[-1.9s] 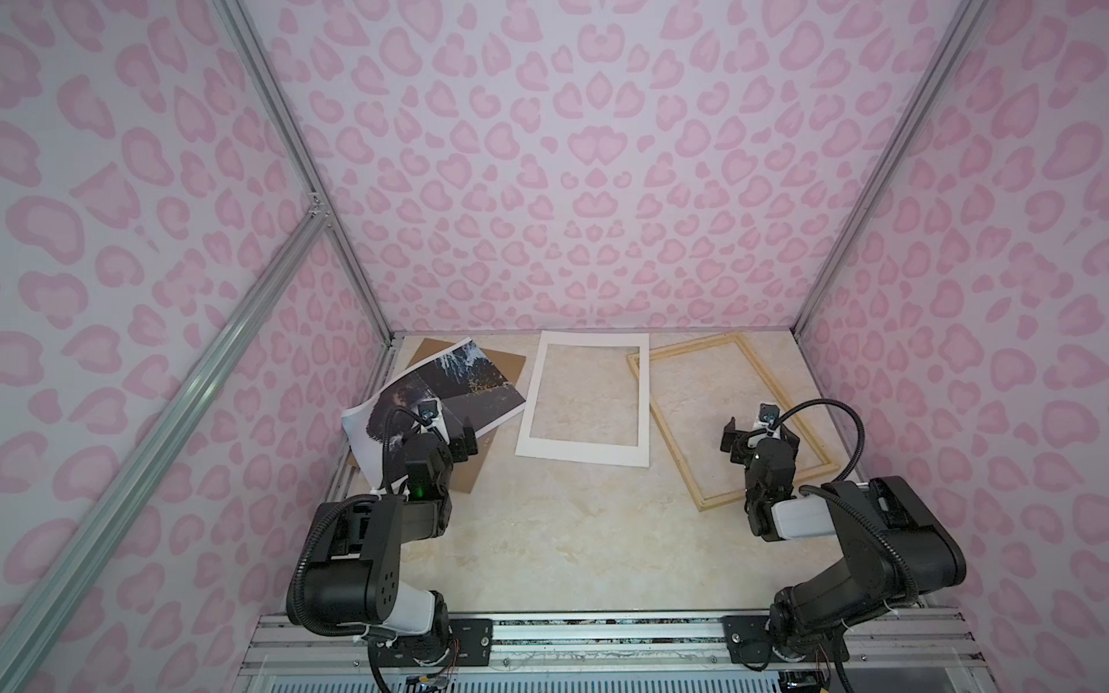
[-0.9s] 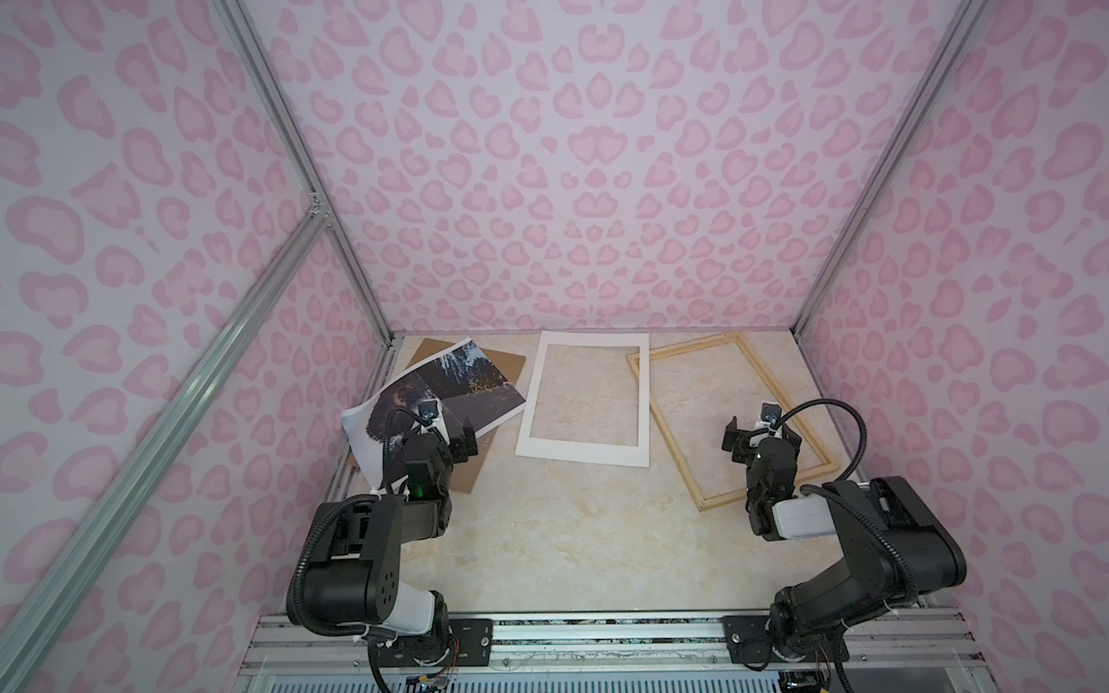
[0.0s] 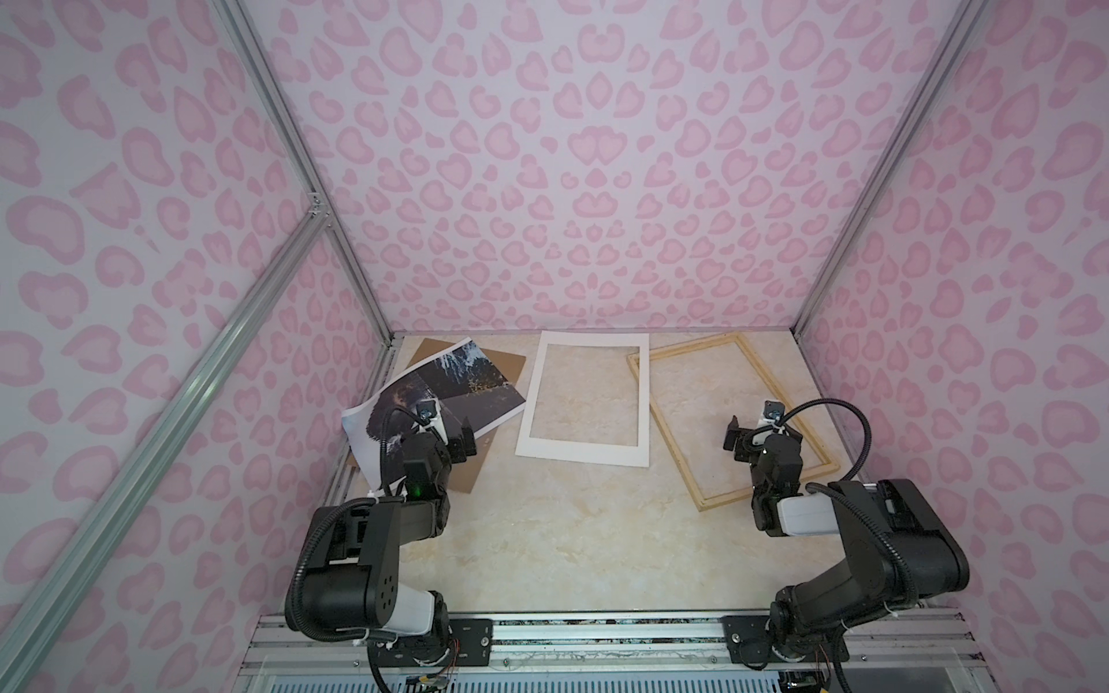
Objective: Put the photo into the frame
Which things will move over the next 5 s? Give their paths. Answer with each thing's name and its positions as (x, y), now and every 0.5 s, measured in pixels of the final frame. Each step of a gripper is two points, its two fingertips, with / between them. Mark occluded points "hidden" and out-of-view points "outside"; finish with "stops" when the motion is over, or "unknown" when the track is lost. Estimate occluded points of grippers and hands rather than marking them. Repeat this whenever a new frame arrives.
white mat board: (587, 397) (587, 397) (587, 397) (587, 397) (587, 397) (586, 397) (584, 397) (582, 397) (582, 397) (574, 389) (528, 387)
robot's left gripper: (423, 424)/(466, 419) (427, 413)/(464, 391) (434, 501)/(462, 466) (442, 490)/(466, 457) (444, 474)/(467, 443) (443, 468)/(465, 437) (443, 465)/(464, 433) (443, 466)/(464, 434) (445, 468)/(466, 435) (444, 465)/(465, 432) (437, 473)/(460, 438)
robot's right gripper: (737, 418)/(783, 424) (821, 394)/(854, 431) (743, 416)/(781, 436) (647, 383)/(674, 390) (639, 365)/(654, 374) (639, 360)/(646, 367) (632, 358)/(637, 364) (617, 362)/(649, 374) (620, 415)/(656, 427) (608, 396)/(642, 410) (561, 377)/(594, 383)

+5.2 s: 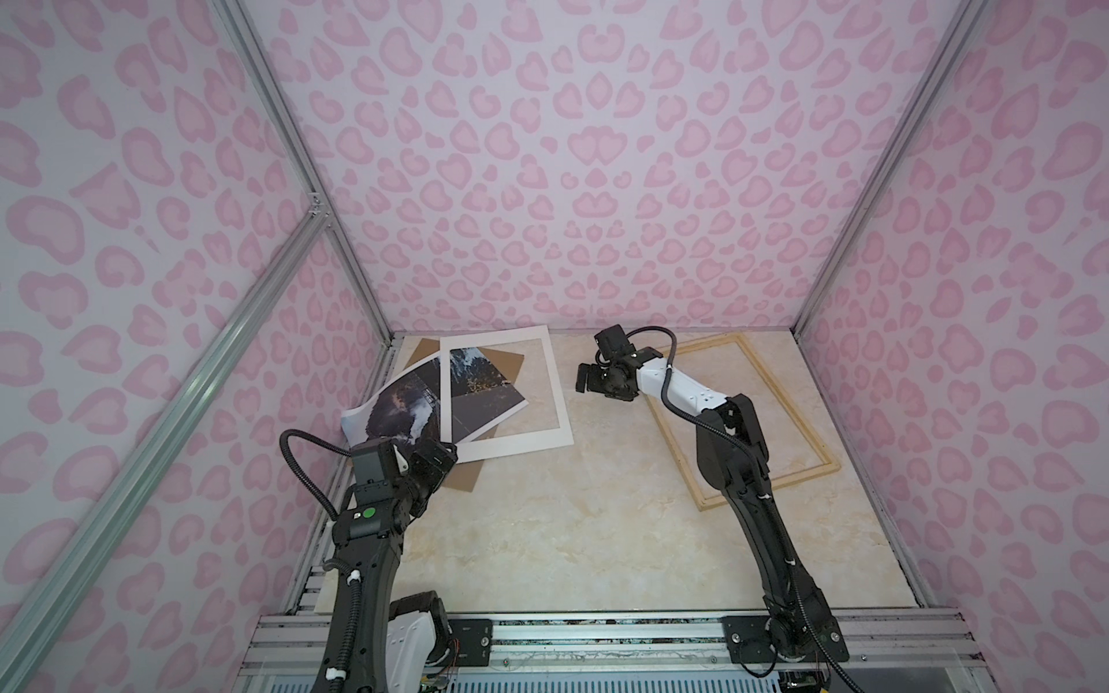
clear plastic sheet: (509, 468) (509, 468) (509, 468) (511, 460) (508, 449) (504, 441) (501, 435) (496, 429) (495, 432) (498, 447) (499, 453)
robot's left gripper: (430, 483)/(453, 447) (436, 504)/(452, 466) (448, 505)/(462, 472) (458, 498)/(465, 469) (453, 483)/(459, 458) (457, 481)/(459, 455) (458, 458)/(449, 432) (444, 427)/(427, 403) (447, 455)/(449, 423) (448, 483)/(453, 461) (447, 493)/(452, 472)
robot's right gripper: (576, 385)/(611, 391) (578, 415)/(611, 419) (556, 451)/(586, 454) (550, 449)/(578, 453) (545, 449)/(571, 454) stops

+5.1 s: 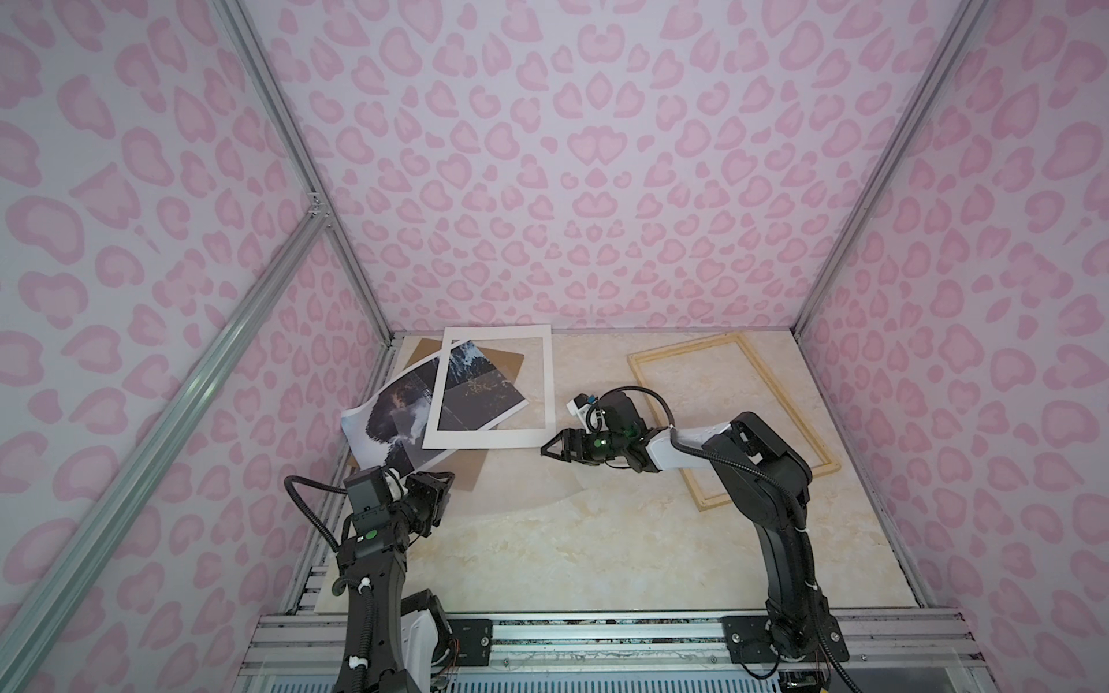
wooden picture frame: (726, 416) (726, 416) (726, 416) (726, 416) (710, 418) (693, 421) (636, 442) (627, 447) stops
clear plastic sheet: (499, 454) (499, 452) (464, 424) (449, 398) (449, 379) (449, 360) (458, 334) (526, 333) (617, 320) (656, 335) (649, 388)
robot's left gripper: (447, 493)/(452, 474) (452, 489)/(452, 487) (450, 435)/(451, 434) (433, 379)/(434, 378) (422, 330)/(423, 329) (429, 320)/(429, 318) (431, 305)/(431, 304) (482, 297)/(482, 296) (605, 269)/(606, 268) (643, 267)/(643, 266) (615, 388)/(615, 387)
robot's right gripper: (545, 453)/(566, 457) (547, 449)/(571, 454) (619, 414)/(656, 413) (659, 430)/(691, 426) (659, 435)/(675, 433) (629, 436)/(634, 435) (559, 450)/(573, 451) (612, 415)/(650, 424) (692, 396)/(723, 419) (724, 383)/(749, 413) (738, 409)/(762, 442)

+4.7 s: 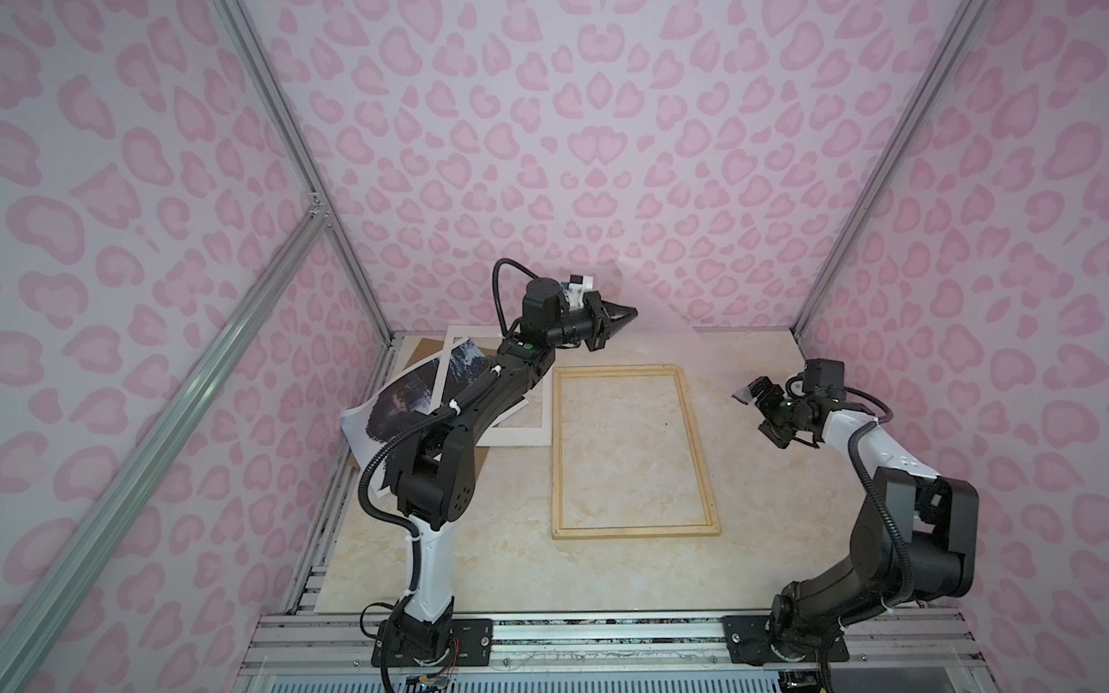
clear plastic sheet: (657, 352) (643, 412) (632, 439) (629, 440) (629, 440) (630, 439) (630, 431) (626, 428) (624, 432) stops
robot's left gripper: (637, 311)/(637, 310) (603, 425)/(604, 424) (587, 448)/(588, 447) (585, 443)/(586, 442) (587, 445)/(588, 444) (588, 445)/(589, 444) (588, 438)/(589, 437) (572, 456)/(573, 455) (569, 465)/(570, 464) (573, 475)/(574, 474) (579, 482)/(580, 482)
robot's right gripper: (735, 394)/(759, 426) (732, 416)/(755, 447) (703, 428)/(726, 454) (697, 413)/(715, 433) (693, 400)/(702, 415) (693, 397)/(695, 402) (689, 383)/(689, 384) (674, 381)/(675, 382) (671, 383)/(672, 384) (678, 394)/(678, 395) (680, 394)/(680, 395)

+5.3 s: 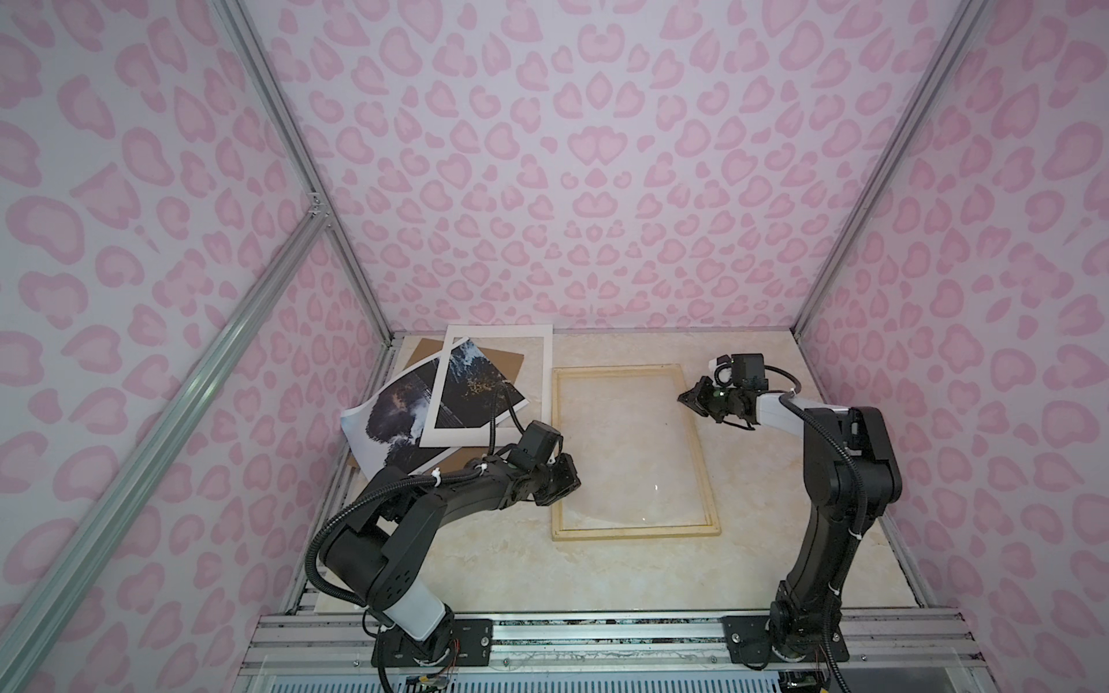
robot's left gripper: (579, 483)/(580, 483) (579, 483)/(580, 482) (576, 474)/(578, 473) (573, 471)/(574, 471) (573, 477)/(574, 477) (573, 474)/(574, 473) (574, 473)/(575, 472) (563, 482)/(574, 477) (534, 487)/(561, 472) (548, 493)/(575, 480) (554, 490)/(582, 477)

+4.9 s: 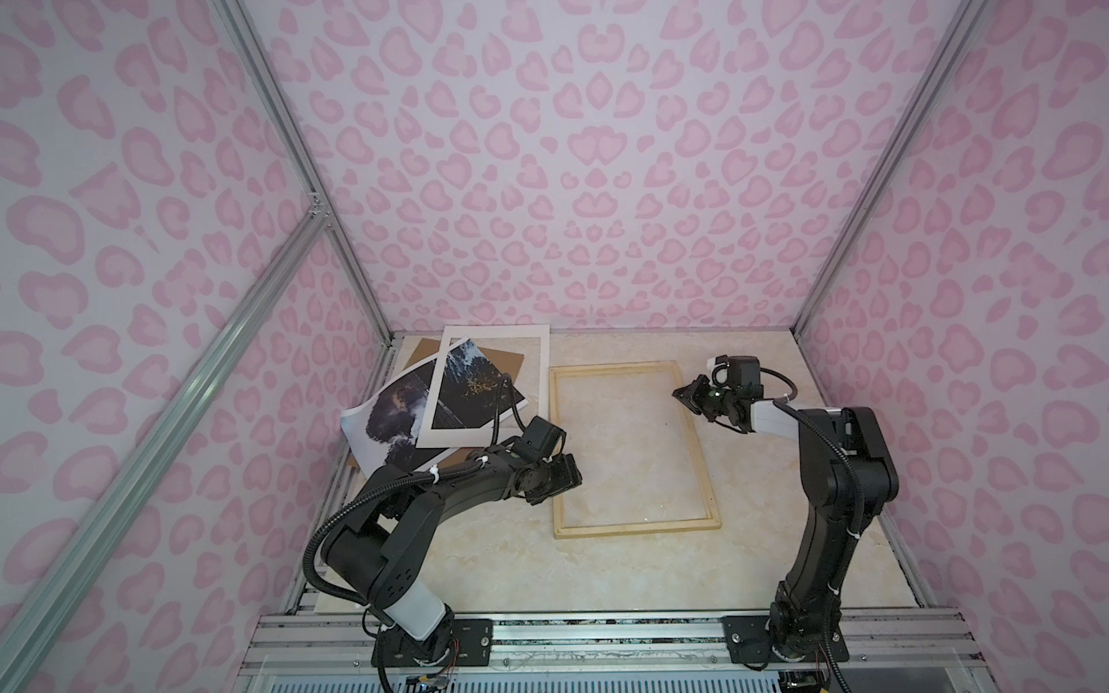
clear plastic sheet: (624, 442) (619, 429) (609, 412) (585, 379) (547, 362) (543, 379) (593, 426) (610, 435) (618, 436) stops
robot's left gripper: (554, 490)/(581, 478) (546, 463)/(578, 441) (499, 439)/(529, 413) (478, 437)/(509, 410) (455, 426)/(487, 400) (439, 426)/(474, 400) (448, 435)/(482, 409) (457, 445)/(490, 420) (464, 445)/(498, 421) stops
robot's right gripper: (674, 392)/(674, 393) (660, 360)/(661, 361) (625, 325)/(625, 326) (589, 304)/(590, 305) (543, 295)/(544, 295) (591, 333)/(592, 334) (629, 376)/(630, 376) (646, 376)/(646, 377) (657, 377)/(658, 377) (662, 379)/(663, 380) (666, 384)/(667, 385)

